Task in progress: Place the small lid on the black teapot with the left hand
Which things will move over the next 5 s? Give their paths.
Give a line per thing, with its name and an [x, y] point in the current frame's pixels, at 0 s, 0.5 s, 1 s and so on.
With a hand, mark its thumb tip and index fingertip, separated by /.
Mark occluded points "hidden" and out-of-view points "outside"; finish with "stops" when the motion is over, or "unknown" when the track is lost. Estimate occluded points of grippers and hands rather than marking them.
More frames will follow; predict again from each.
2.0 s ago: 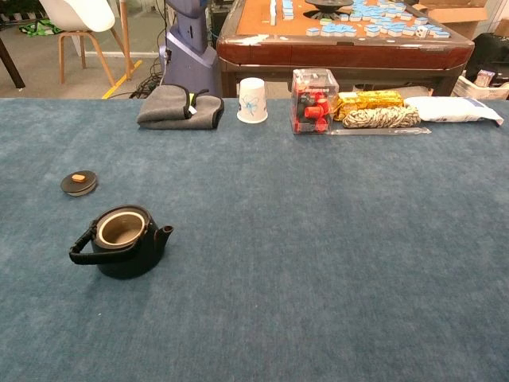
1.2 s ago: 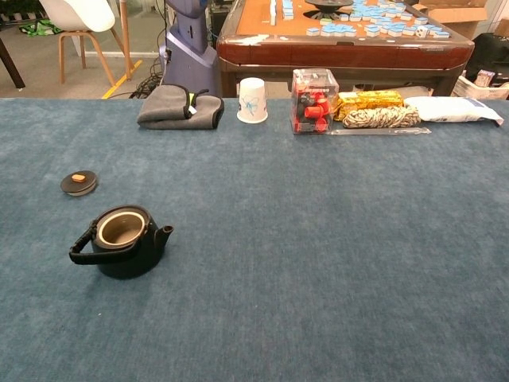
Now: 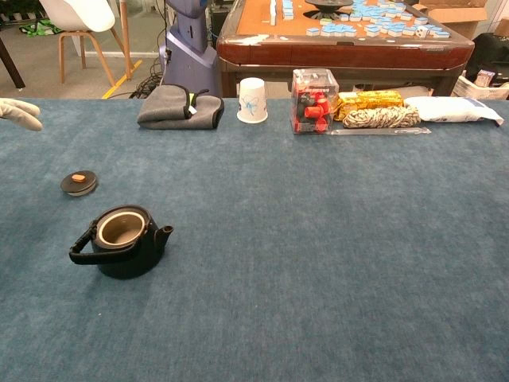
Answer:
left robot hand: [0, 174]/[41, 129] [18, 179]/[60, 138] [40, 168]/[76, 133] [58, 168]/[93, 134] [65, 167]/[97, 140] [68, 172]/[101, 140] [68, 180]/[102, 144] [63, 188]/[97, 155] [59, 193]/[92, 161] [54, 197]/[88, 166] [57, 196]/[91, 166]
right robot hand: outside outside [507, 77]/[490, 29] [506, 80]/[484, 32] [493, 85]/[469, 40] [481, 90]/[458, 46] [472, 94]/[449, 52] [460, 99]/[438, 58] [450, 103]/[428, 64] [449, 107]/[426, 68] [448, 108]/[425, 70]

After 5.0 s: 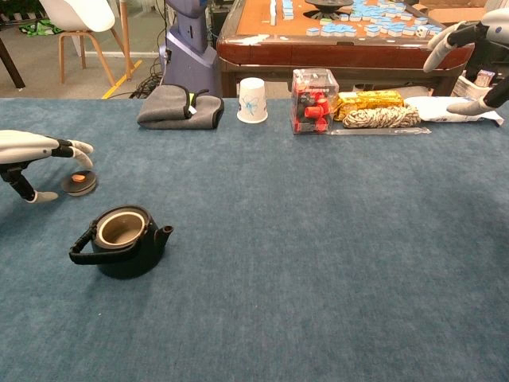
small black lid with orange knob: [79, 183] [79, 183] [79, 183] [76, 186] [72, 187] [64, 181] [45, 178] [49, 179] [46, 191] [53, 197] [82, 202]
left robot hand: [57, 196]/[91, 166] [61, 196]/[94, 169] [64, 197]/[96, 172] [65, 197]/[94, 176] [61, 198]/[90, 177] [52, 193]/[82, 169] [32, 192]/[67, 166] [35, 195]/[72, 166] [32, 208]/[70, 177] [38, 214]/[78, 181] [68, 221]/[107, 186]
right robot hand: [448, 108]/[425, 70] [447, 110]/[425, 72] [446, 110]/[425, 72] [449, 110]/[427, 72] [449, 108]/[428, 70] [449, 106]/[427, 68] [438, 111]/[416, 74] [431, 88]/[409, 49] [435, 86]/[411, 47] [437, 89]/[413, 52] [444, 91]/[418, 53]

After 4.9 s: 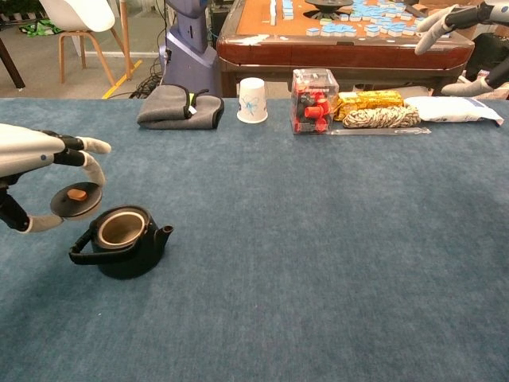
small black lid with orange knob: [76, 201] [105, 209] [128, 215] [127, 214] [120, 214] [117, 221] [118, 224] [118, 224] [118, 224] [120, 226] [121, 228]
left robot hand: [62, 219]/[101, 185] [91, 227]/[129, 193] [113, 233]/[150, 199] [113, 232]/[149, 199] [106, 232]/[142, 200] [99, 232]/[137, 200] [94, 230]/[134, 194] [72, 226]/[116, 189] [68, 240]/[111, 204] [68, 250]/[110, 215] [58, 216]/[101, 182]
right robot hand: [443, 91]/[417, 53] [450, 93]/[424, 54] [460, 95]/[434, 57] [466, 92]/[440, 54] [469, 88]/[444, 50] [471, 84]/[445, 45] [468, 88]/[444, 49] [465, 83]/[440, 44] [463, 85]/[438, 46] [462, 86]/[436, 47] [464, 84]/[440, 44]

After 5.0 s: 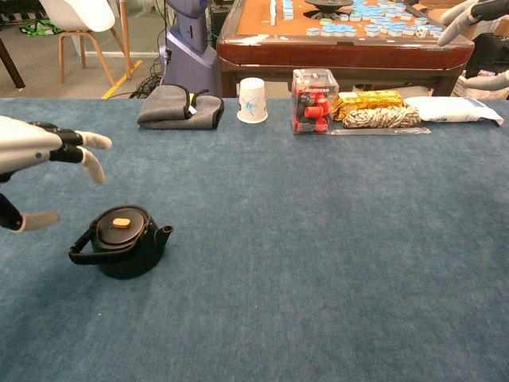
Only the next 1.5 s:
left robot hand: [58, 216]/[101, 182] [10, 183]/[29, 140] outside outside

